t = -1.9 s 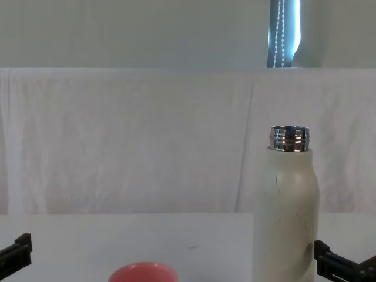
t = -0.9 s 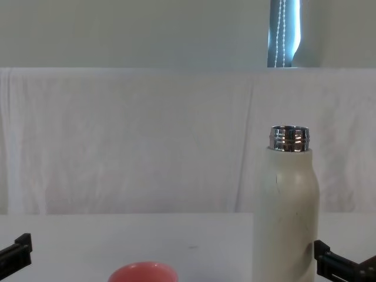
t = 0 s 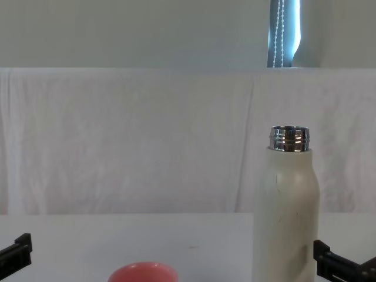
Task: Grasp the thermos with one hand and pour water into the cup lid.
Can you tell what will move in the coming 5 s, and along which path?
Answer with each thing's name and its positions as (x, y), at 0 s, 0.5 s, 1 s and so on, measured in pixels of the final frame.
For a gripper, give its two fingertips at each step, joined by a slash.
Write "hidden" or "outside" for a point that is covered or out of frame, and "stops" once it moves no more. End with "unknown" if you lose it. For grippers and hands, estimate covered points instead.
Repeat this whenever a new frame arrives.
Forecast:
cream thermos with steel neck: (286, 226) (286, 226) (286, 226) (285, 226) (284, 226) (283, 226) (282, 225) (281, 218) (281, 209) (277, 205) (275, 201)
robot's right gripper: (317, 236)/outside (300, 244)/(359, 236) (277, 241)/(335, 232) (265, 230)/(321, 223) (256, 222)/(310, 216) (253, 220)/(306, 214) (254, 220)/(305, 215) (255, 220)/(305, 215) (251, 208)/(302, 198) (249, 202)/(300, 184) (242, 200)/(291, 175)

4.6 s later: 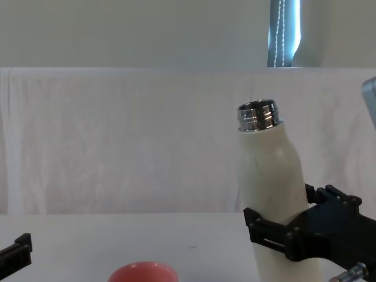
cream thermos with steel neck: (276, 205) (275, 200) (268, 196) (260, 192) (250, 209) (240, 232) (246, 230) (248, 226) (249, 226) (246, 225) (246, 223)
robot's right gripper: (247, 204)/(297, 184) (242, 199)/(291, 174) (243, 201)/(290, 168) (233, 207)/(276, 163) (222, 229)/(259, 176) (217, 261)/(244, 201) (225, 265)/(245, 203) (230, 264)/(245, 202) (233, 261)/(244, 198) (231, 260)/(241, 197) (231, 257)/(239, 194)

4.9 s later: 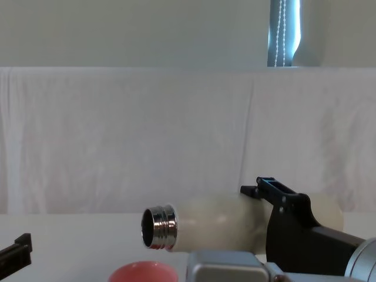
cream thermos with steel neck: (245, 223) (250, 220) (253, 217) (253, 216) (250, 213) (248, 211) stops
robot's right gripper: (230, 257)/(238, 194) (236, 255)/(242, 192) (240, 251)/(244, 189) (240, 251)/(243, 188) (238, 249)/(240, 186) (236, 245)/(238, 183) stops

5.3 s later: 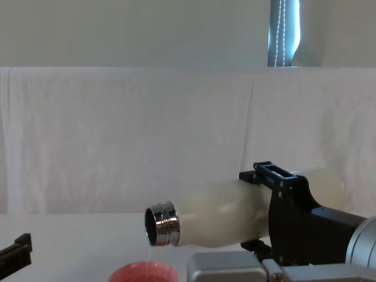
cream thermos with steel neck: (247, 209) (248, 206) (250, 207) (253, 204) (254, 199) (266, 191) (295, 199) (307, 210) (298, 214) (289, 217) (281, 220)
robot's right gripper: (237, 244)/(238, 181) (238, 241)/(238, 179) (240, 242)/(240, 180) (240, 240)/(244, 178) (234, 230)/(252, 169) (238, 207)/(276, 159) (267, 197)/(314, 176) (281, 203)/(328, 194) (283, 211)/(329, 205) (269, 210)/(315, 203) (255, 214)/(300, 205)

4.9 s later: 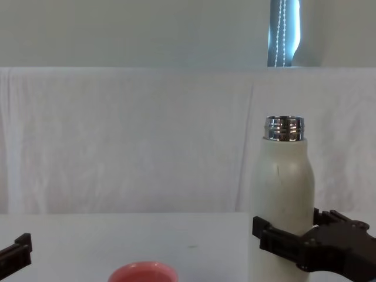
cream thermos with steel neck: (282, 220) (278, 221) (275, 222) (271, 224) (273, 227) stops
robot's right gripper: (258, 213)/(303, 205) (250, 217)/(295, 206) (246, 219)/(291, 207) (246, 220)/(291, 208) (246, 221)/(293, 208) (249, 222)/(297, 211) (257, 224)/(306, 212) (283, 238)/(332, 224) (293, 250)/(344, 235) (294, 257)/(345, 242) (294, 258)/(345, 243)

